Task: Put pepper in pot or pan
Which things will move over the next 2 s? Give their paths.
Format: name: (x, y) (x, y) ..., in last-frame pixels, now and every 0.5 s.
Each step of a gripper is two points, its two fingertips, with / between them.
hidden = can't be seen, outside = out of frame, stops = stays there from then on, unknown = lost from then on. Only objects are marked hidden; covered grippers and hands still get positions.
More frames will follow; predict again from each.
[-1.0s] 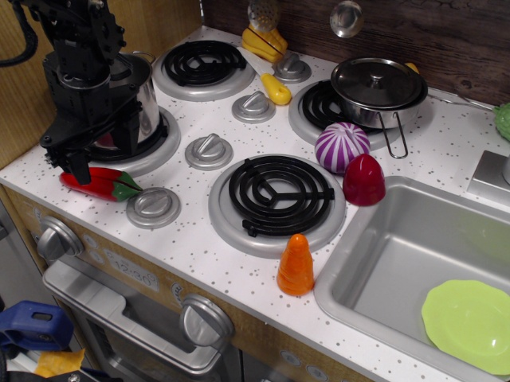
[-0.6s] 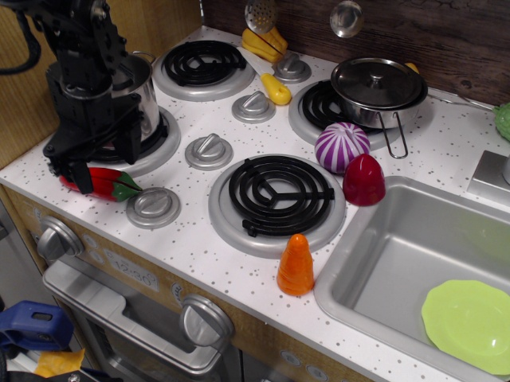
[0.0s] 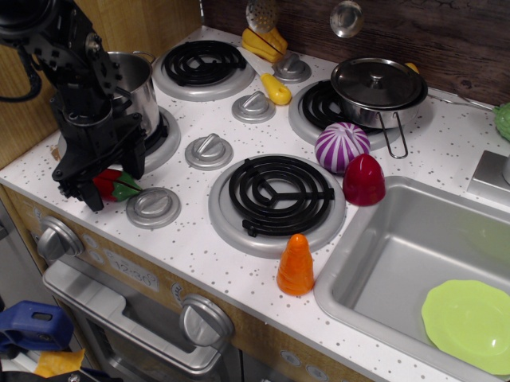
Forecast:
red chili pepper with green stem: (101, 184) (94, 171) (68, 108) (80, 67) (88, 60)
black robot gripper: (97, 209)/(137, 177) (88, 203)/(120, 180) (55, 139)/(94, 121) (64, 94)/(105, 79) (71, 84)/(110, 70)

